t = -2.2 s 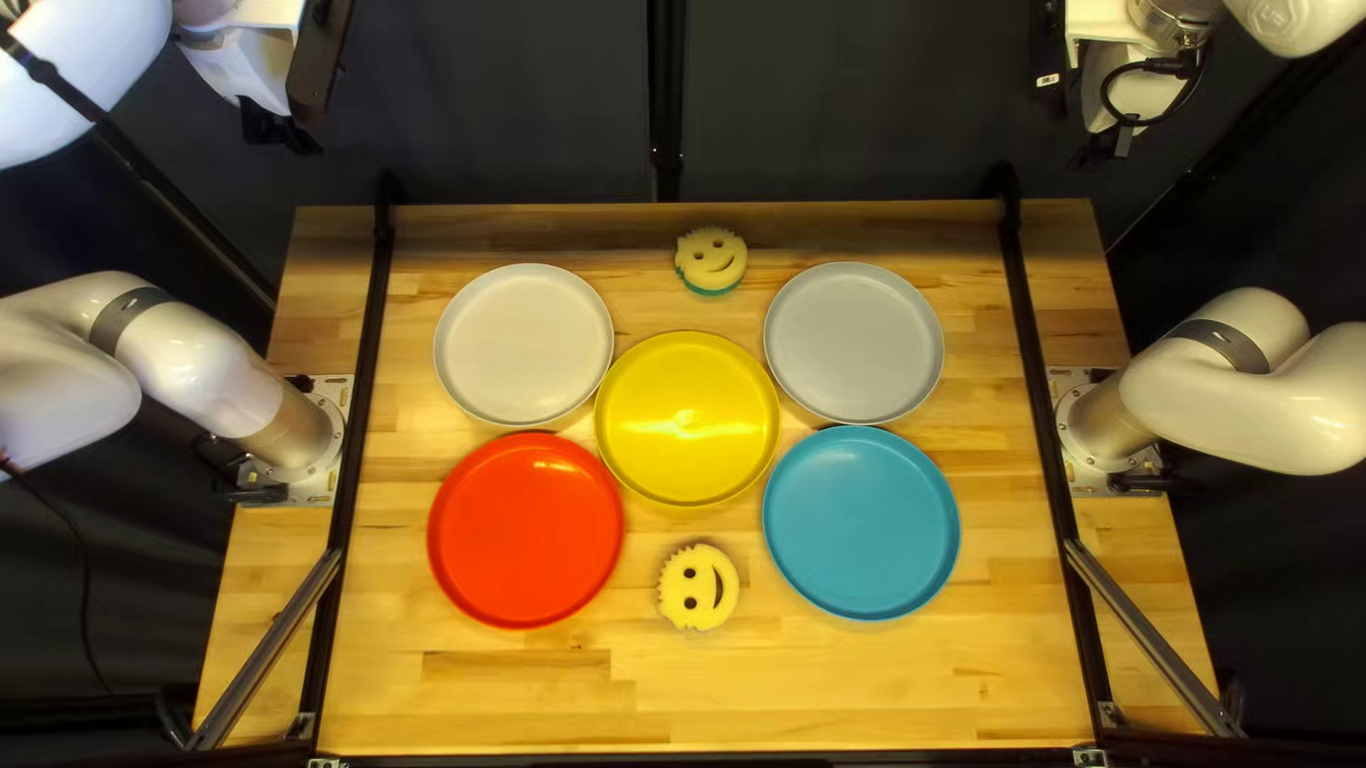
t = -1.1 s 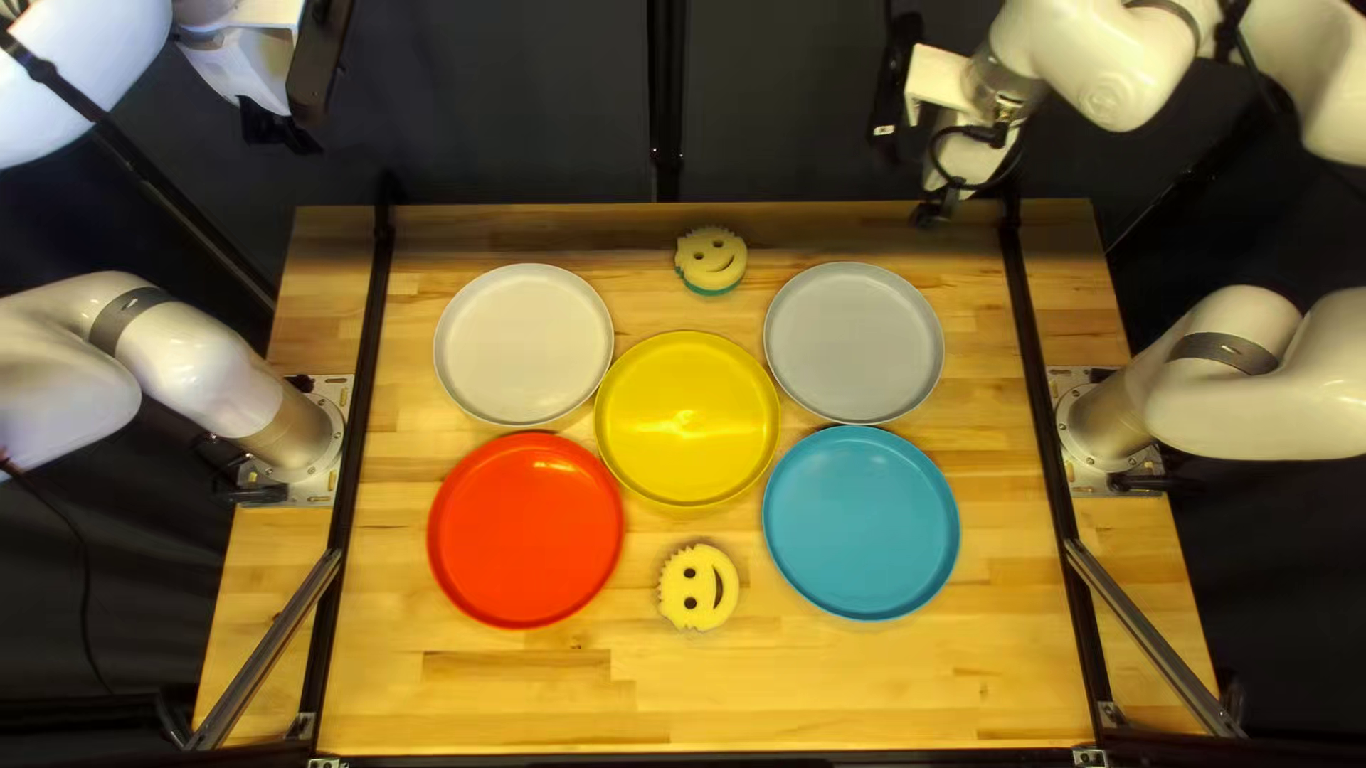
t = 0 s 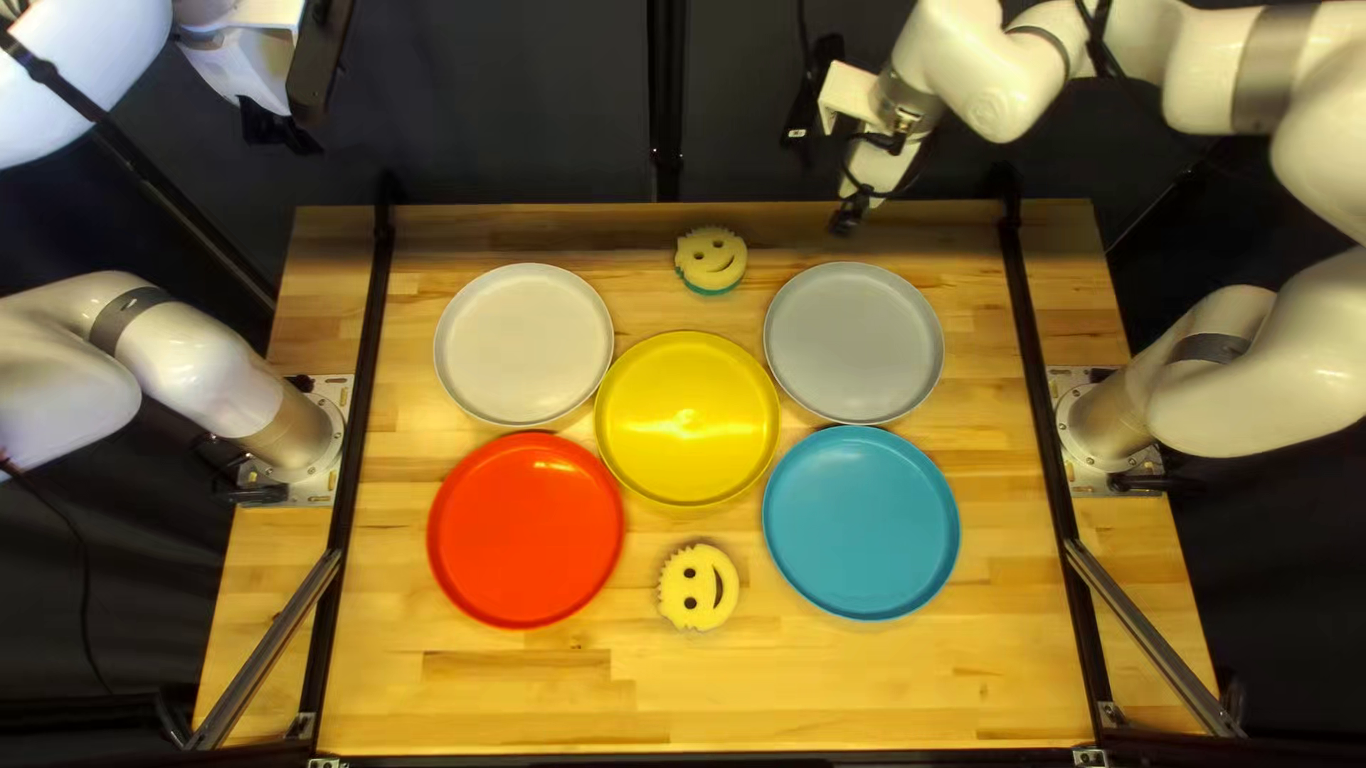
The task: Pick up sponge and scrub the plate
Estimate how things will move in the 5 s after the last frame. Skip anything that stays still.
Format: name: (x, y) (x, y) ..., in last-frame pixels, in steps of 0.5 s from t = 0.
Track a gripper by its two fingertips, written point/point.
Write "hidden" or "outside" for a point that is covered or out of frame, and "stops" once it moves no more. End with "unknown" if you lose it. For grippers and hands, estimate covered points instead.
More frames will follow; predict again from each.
yellow and teal smiley sponge: (711, 260) (711, 260) (711, 260) (711, 260) (711, 260) (711, 260) (711, 260) (720, 255) (751, 256) (794, 282) (817, 316)
robot's right gripper: (842, 230)/(858, 176) (789, 237)/(810, 188) (785, 238)/(806, 189) (754, 245)/(775, 198) (735, 244)/(754, 198) (724, 243)/(741, 197) (727, 231)/(727, 231) (732, 231)/(732, 231) (769, 226)/(769, 226) (806, 259)/(806, 259) (830, 290)/(830, 290)

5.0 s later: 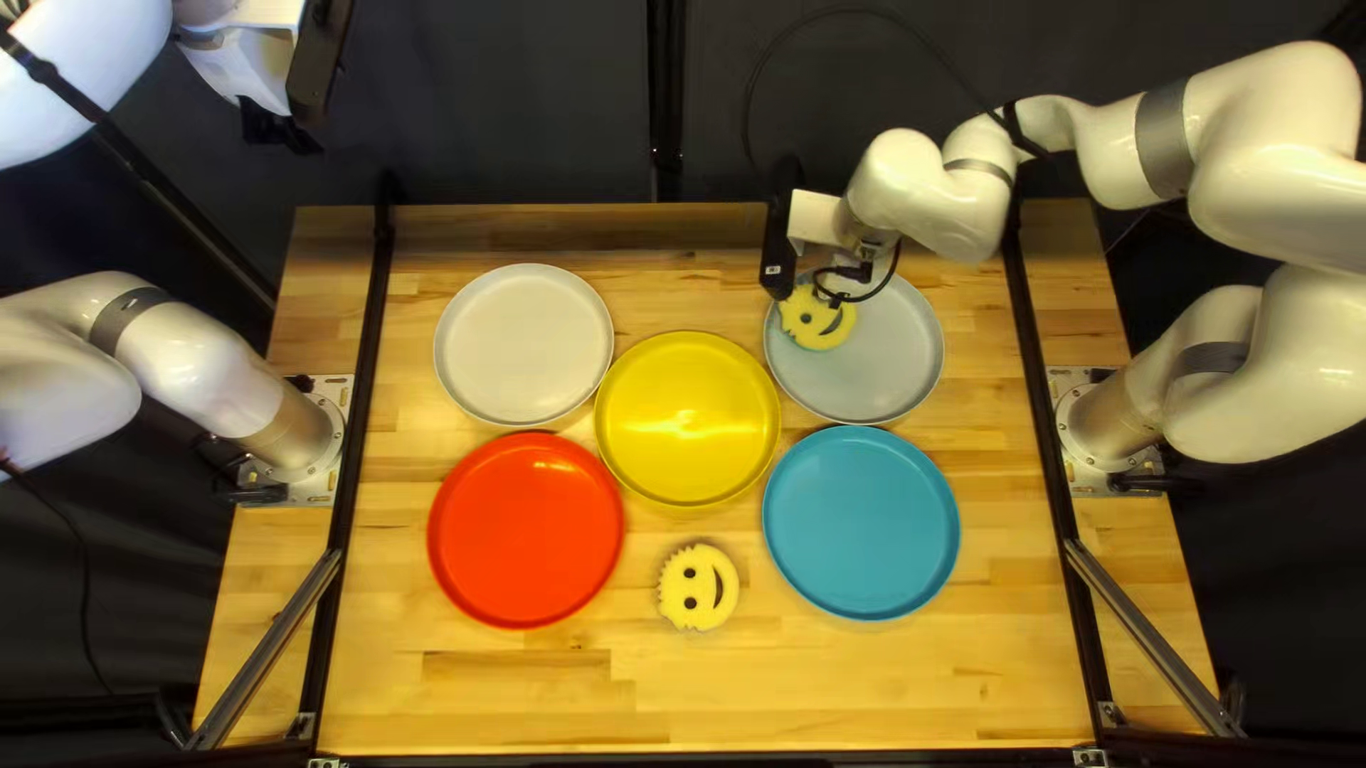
yellow and teal smiley sponge: (817, 316) (819, 311) (821, 306) (826, 319) (846, 353) (853, 342) (852, 306) (865, 322) (882, 352) (887, 333) (886, 315)
robot's right gripper: (830, 290)/(830, 290) (837, 317)/(837, 317) (831, 286)/(831, 286) (835, 292)/(835, 292) (856, 329)/(856, 329) (862, 318)/(862, 318) (862, 271)/(862, 271) (871, 296)/(871, 296) (887, 327)/(887, 327) (889, 295)/(889, 295) (889, 285)/(889, 285)

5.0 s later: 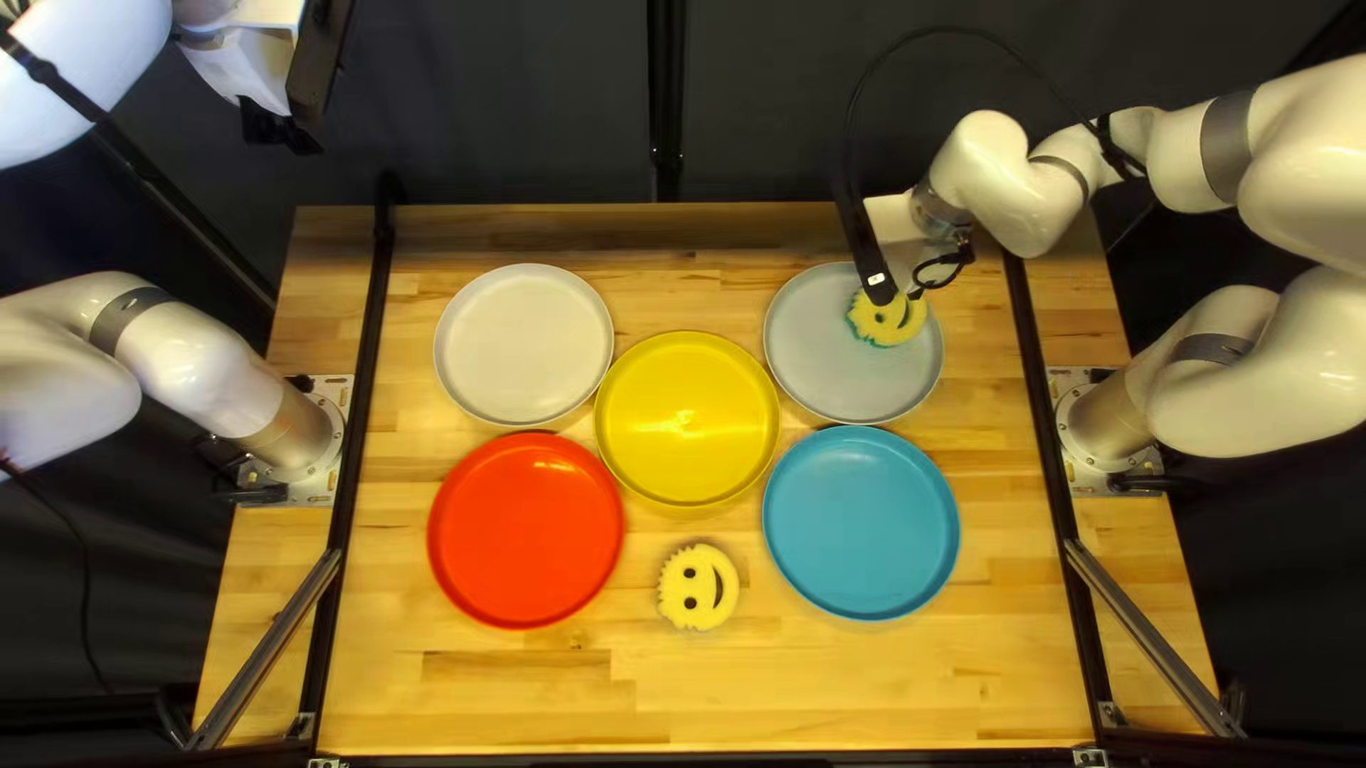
yellow and teal smiley sponge: (886, 314) (884, 340) (876, 342) (863, 324) (855, 324) (850, 340) (840, 330) (832, 319) (831, 332) (830, 344) (834, 404)
robot's right gripper: (890, 287)/(890, 287) (892, 325)/(892, 325) (870, 299)/(870, 299) (867, 273)/(867, 273) (856, 297)/(856, 297) (859, 330)/(859, 330) (842, 292)/(842, 292) (838, 292)/(838, 292) (837, 317)/(837, 317) (836, 318)/(836, 318) (834, 351)/(834, 351)

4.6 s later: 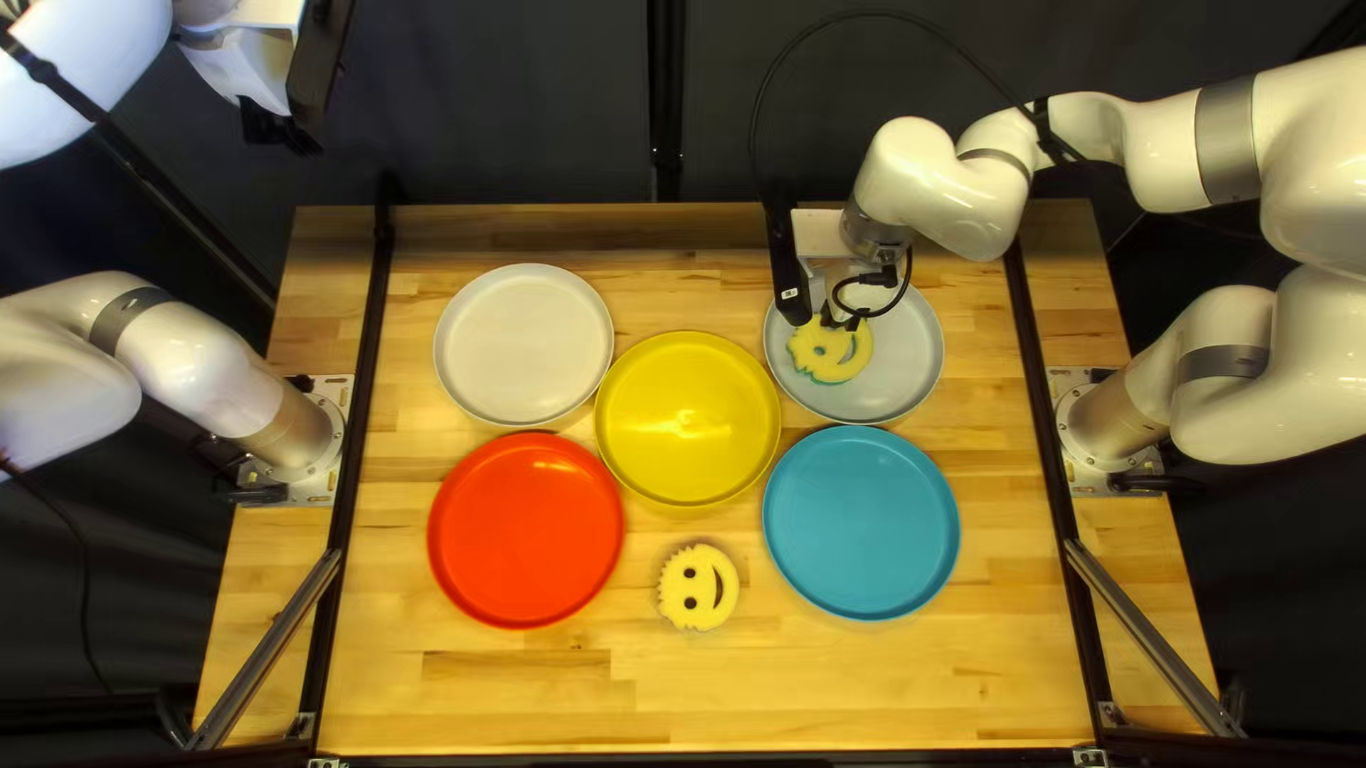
yellow and teal smiley sponge: (830, 346) (835, 412) (840, 479) (845, 503) (843, 525) (855, 560) (839, 529) (824, 505) (845, 540) (863, 545) (872, 540)
robot's right gripper: (836, 318)/(836, 318) (834, 359)/(834, 359) (839, 447)/(839, 447) (848, 471)/(848, 471) (841, 491)/(841, 491) (856, 523)/(856, 523) (849, 508)/(849, 508) (821, 468)/(821, 468) (843, 505)/(843, 505) (871, 520)/(871, 520) (842, 468)/(842, 468)

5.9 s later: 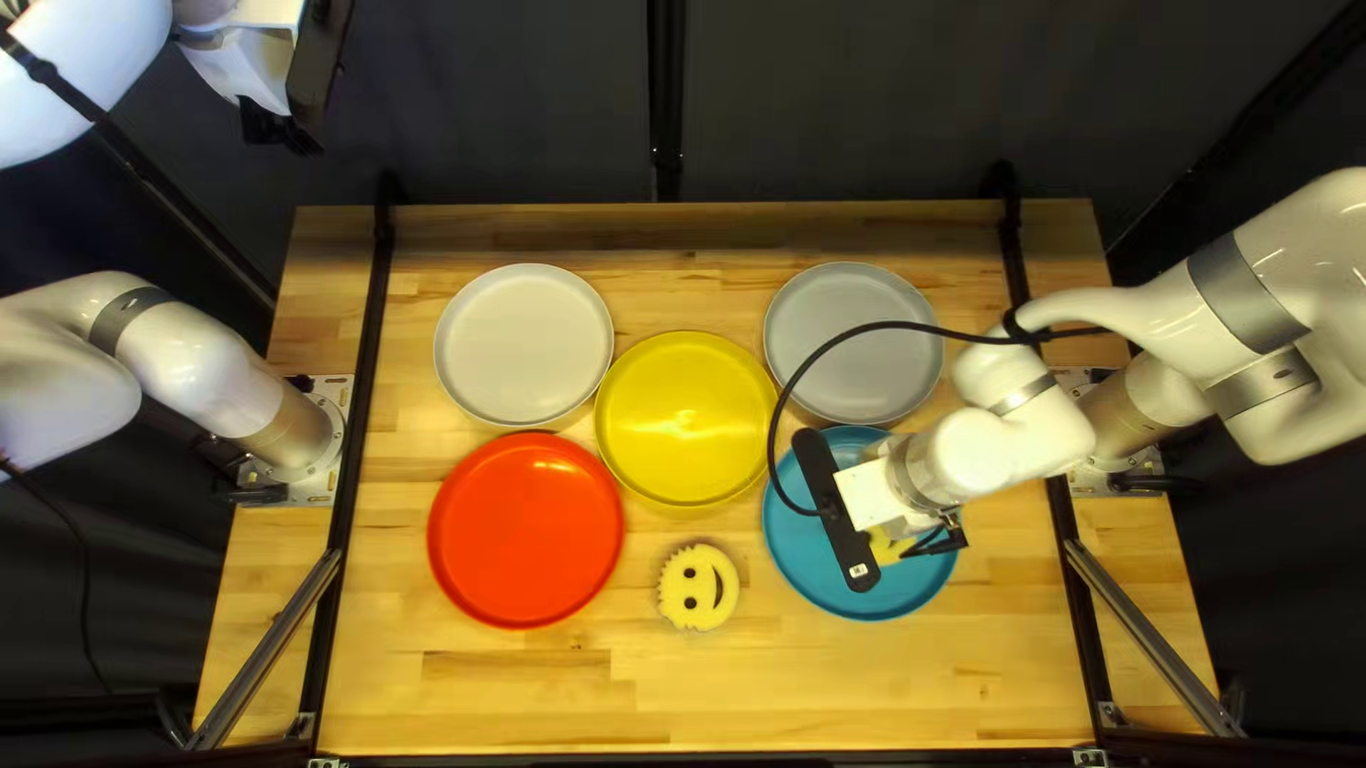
yellow and teal smiley sponge: (884, 531) (880, 511) (859, 477) (877, 486) (883, 487) (877, 482) (877, 497) (887, 534) (853, 515) (832, 499) (777, 458)
robot's right gripper: (873, 499)/(873, 499) (876, 481)/(876, 481) (848, 441)/(848, 441) (868, 456)/(868, 456) (900, 477)/(900, 477) (863, 446)/(863, 446) (874, 465)/(874, 465) (883, 515)/(883, 515) (841, 489)/(841, 489) (827, 467)/(827, 467) (790, 437)/(790, 437)

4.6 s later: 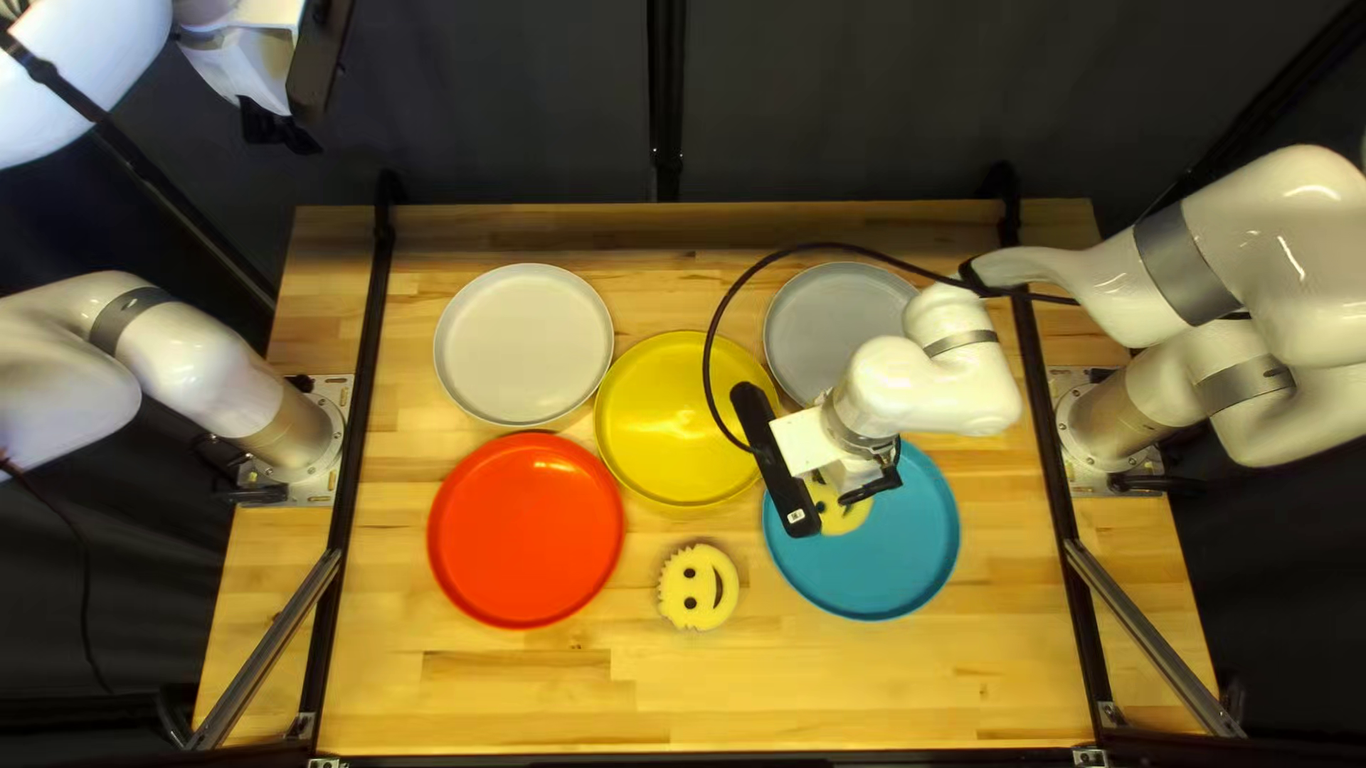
yellow and teal smiley sponge: (830, 497) (770, 453) (731, 423) (722, 413) (718, 415) (717, 428) (720, 417) (723, 400) (727, 401) (730, 428) (717, 390)
robot's right gripper: (826, 469)/(826, 469) (778, 427)/(778, 427) (721, 384)/(721, 384) (721, 384)/(721, 384) (717, 382)/(717, 382) (720, 403)/(720, 403) (721, 388)/(721, 388) (722, 352)/(722, 352) (725, 375)/(725, 375) (727, 406)/(727, 406) (715, 362)/(715, 362)

